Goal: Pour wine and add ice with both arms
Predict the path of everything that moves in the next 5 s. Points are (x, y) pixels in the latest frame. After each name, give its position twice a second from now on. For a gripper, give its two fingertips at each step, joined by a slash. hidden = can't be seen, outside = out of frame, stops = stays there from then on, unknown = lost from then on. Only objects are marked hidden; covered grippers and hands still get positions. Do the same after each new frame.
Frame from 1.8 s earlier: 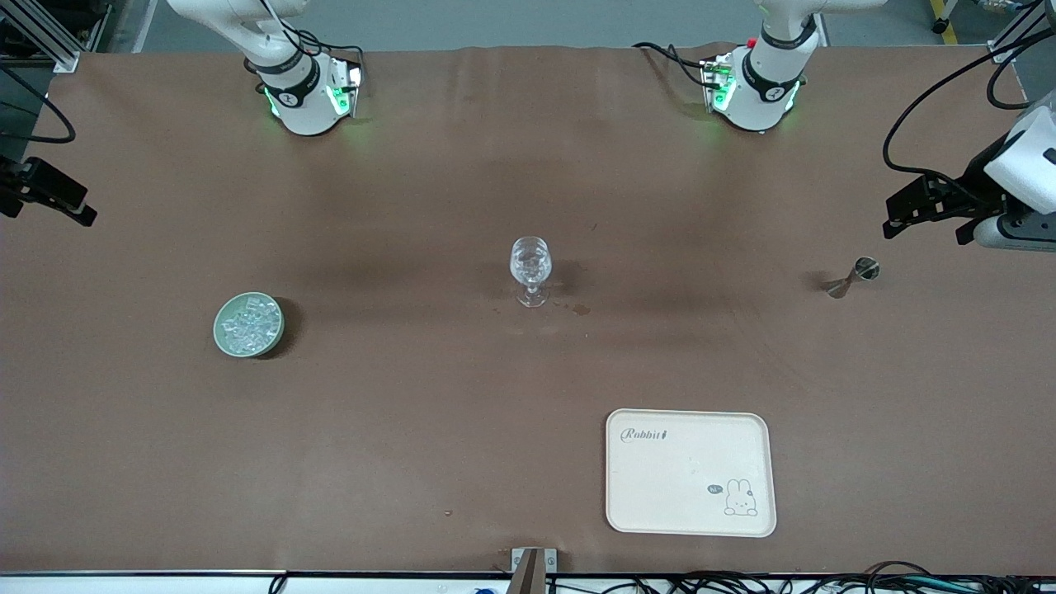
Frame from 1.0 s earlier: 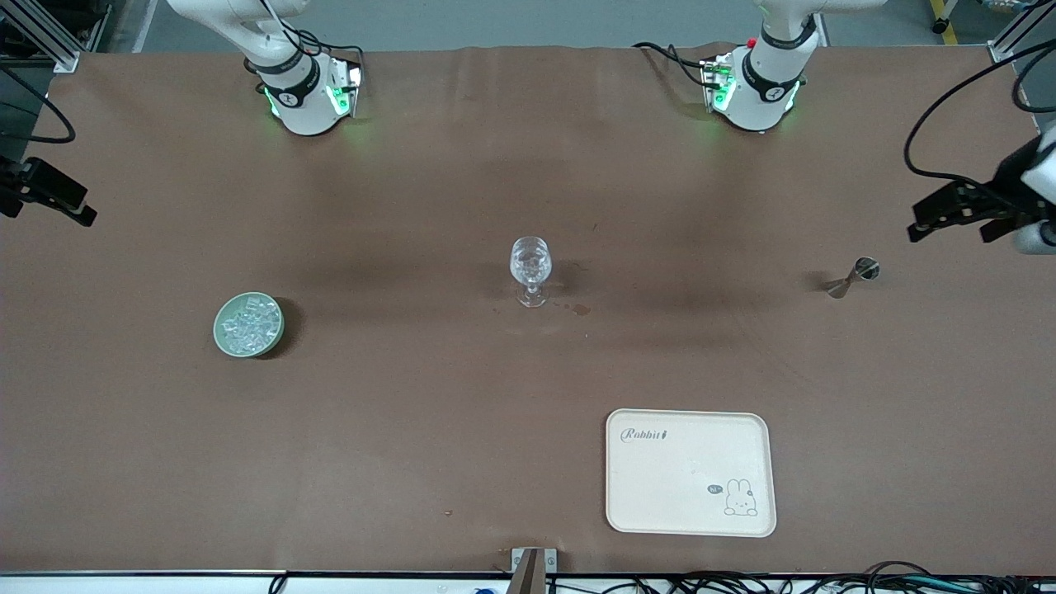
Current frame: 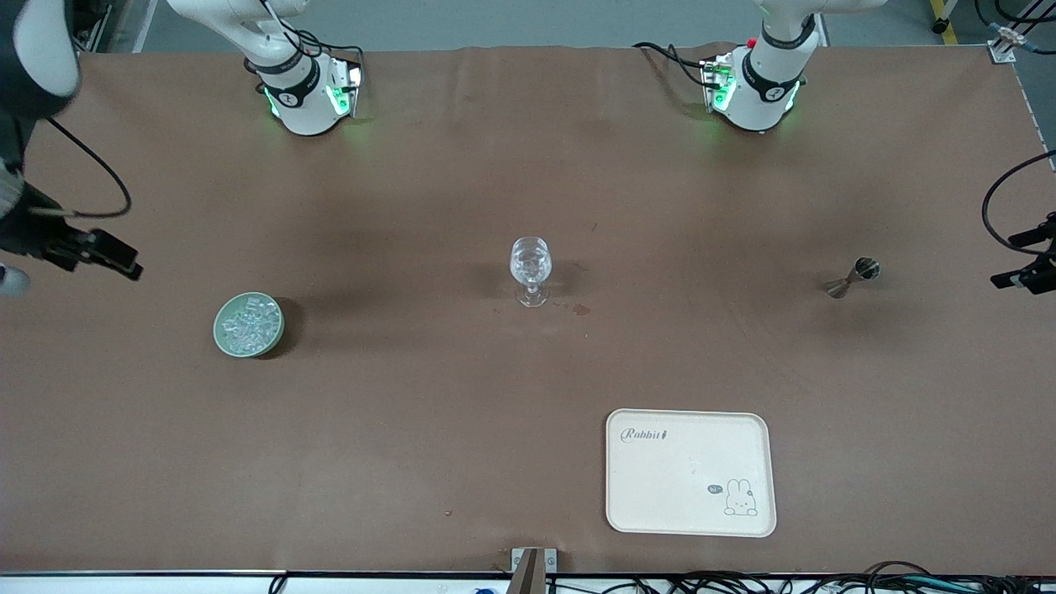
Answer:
robot's left gripper: (993, 283)/(1008, 246) (951, 311)/(948, 268) (905, 313)/(900, 271) (874, 307)/(863, 267) (856, 304)/(842, 266) (851, 301)/(837, 270) (853, 295)/(841, 271) (853, 295)/(840, 271) (846, 288)/(842, 279) (846, 279)/(842, 270) (854, 275)/(849, 265)
robot's right gripper: (77, 265)/(137, 274) (144, 306)/(192, 315) (180, 312)/(224, 321) (200, 321)/(242, 329) (213, 324)/(249, 331) (221, 326)/(255, 333) (225, 327)/(253, 333) (229, 329)/(250, 334) (236, 329)/(248, 332) (237, 323)/(249, 325) (223, 324)/(236, 327)

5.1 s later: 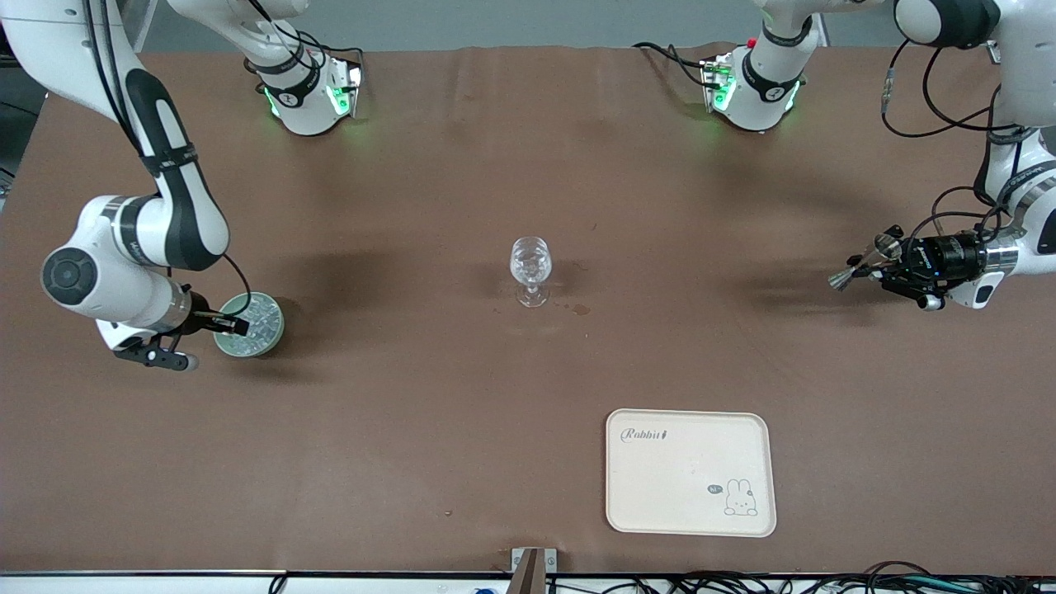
steel jigger: (865, 261) (837, 246) (766, 258) (705, 269) (648, 266) (591, 264) (557, 263) (556, 264) (551, 262) stops
clear ice cube: (236, 333) (179, 331) (82, 284) (23, 248) stops
robot's left gripper: (853, 273)/(849, 263) (828, 254)/(826, 243) (752, 268)/(752, 256) (692, 279)/(694, 267) (618, 274)/(621, 262) (580, 274)/(582, 263) (553, 274)/(556, 264) (560, 276)/(563, 266) stops
robot's right gripper: (221, 324)/(234, 327) (177, 326)/(191, 329) (87, 279)/(105, 283) (35, 243)/(55, 248) (32, 239)/(52, 244) (36, 239)/(56, 244) stops

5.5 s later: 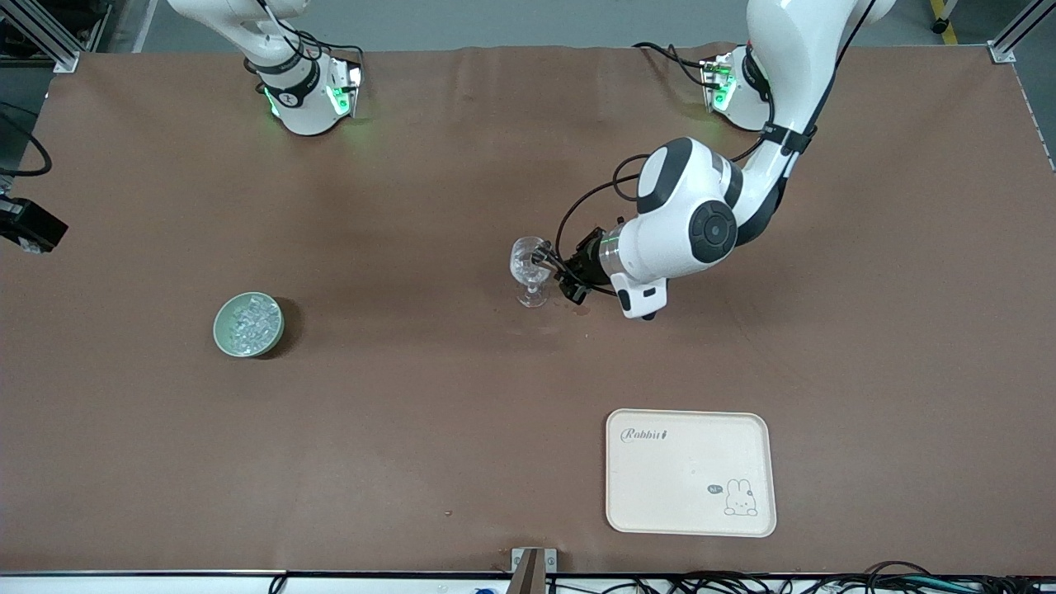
steel jigger: (546, 259) (545, 259) (548, 263) (557, 268) (608, 293) (686, 357) (723, 409) (724, 435) (721, 451) (721, 462) (722, 470)
clear ice cube: (31, 248) (31, 249) (31, 249) (45, 250) (143, 255) (326, 266) (477, 260) (524, 258) (534, 262) stops
robot's left gripper: (558, 277)/(562, 267) (559, 277)/(563, 267) (559, 279)/(564, 270) (563, 284)/(567, 273) (601, 305)/(604, 293) (688, 370)/(688, 358) (718, 420)/(716, 407) (714, 448)/(711, 436) (713, 466)/(708, 455) (711, 476)/(705, 465) (714, 481)/(708, 471)
robot's right gripper: (42, 243)/(62, 247) (41, 247)/(60, 251) (42, 247)/(62, 251) (48, 247)/(67, 251) (139, 251)/(158, 254) (334, 270)/(351, 274) (467, 251)/(483, 255) (521, 238)/(536, 242) (518, 249)/(533, 253) stops

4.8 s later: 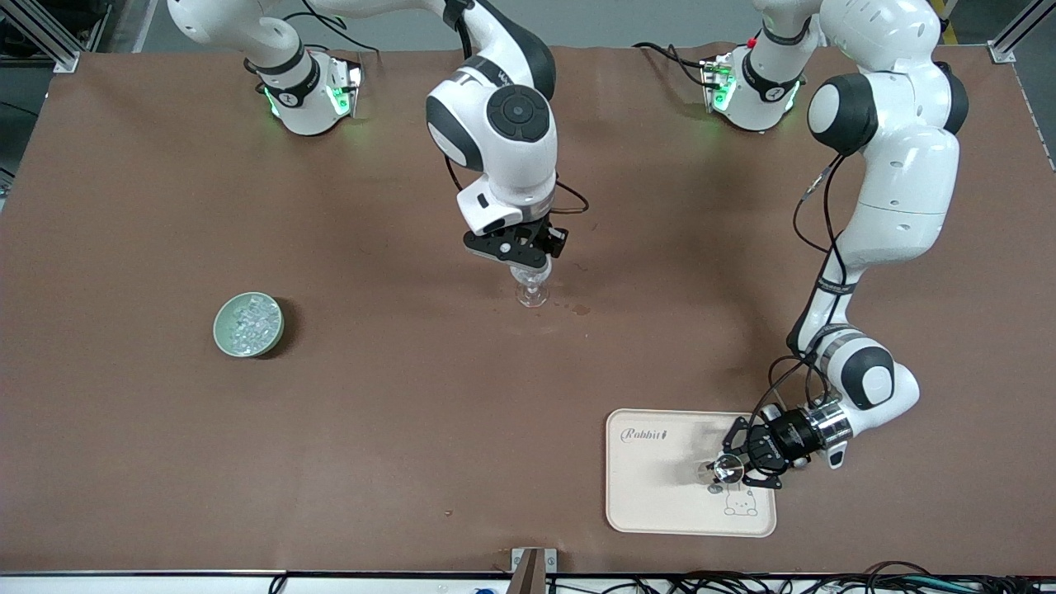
robot's left gripper: (714, 481)/(708, 470) (717, 482)/(711, 471) (716, 481)/(710, 470) (724, 489)/(708, 460) (749, 486)/(723, 440) (780, 469)/(759, 419) (791, 438)/(781, 386) (808, 402)/(814, 353) (812, 357)/(841, 321) (845, 321)/(896, 309) (838, 286)/(899, 285)
robot's right gripper: (519, 250)/(534, 254) (514, 247)/(540, 255) (495, 257)/(536, 271) (322, 276)/(377, 302) (130, 265)/(187, 295) outside/(51, 215) outside/(42, 211) outside/(50, 216) outside/(59, 217) stops

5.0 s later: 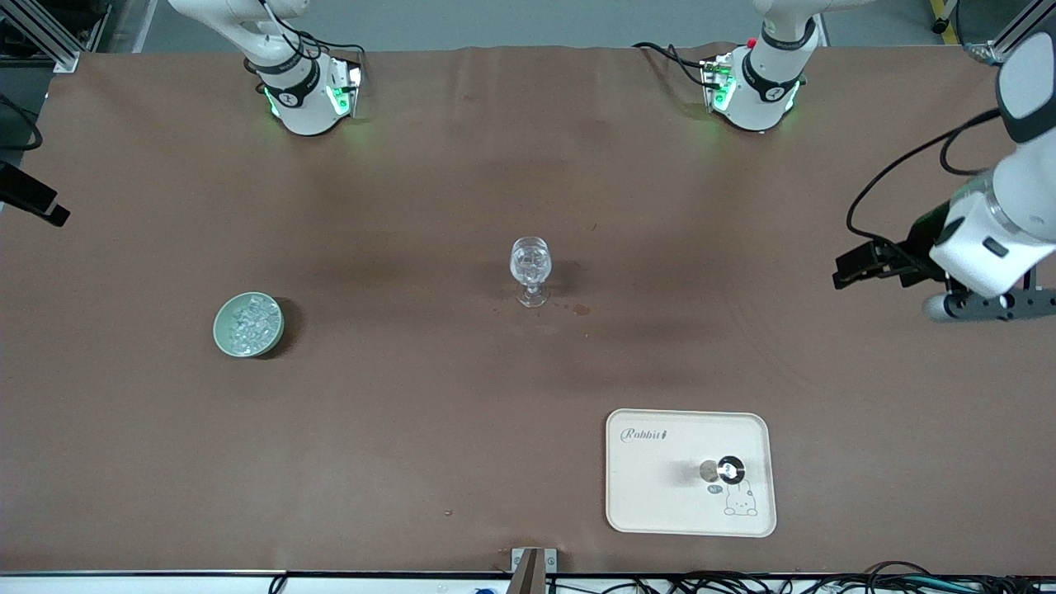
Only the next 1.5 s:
robot's left gripper: (837, 282)/(898, 280) (855, 242)/(918, 241) (857, 230)/(921, 231) (860, 238)/(926, 240)

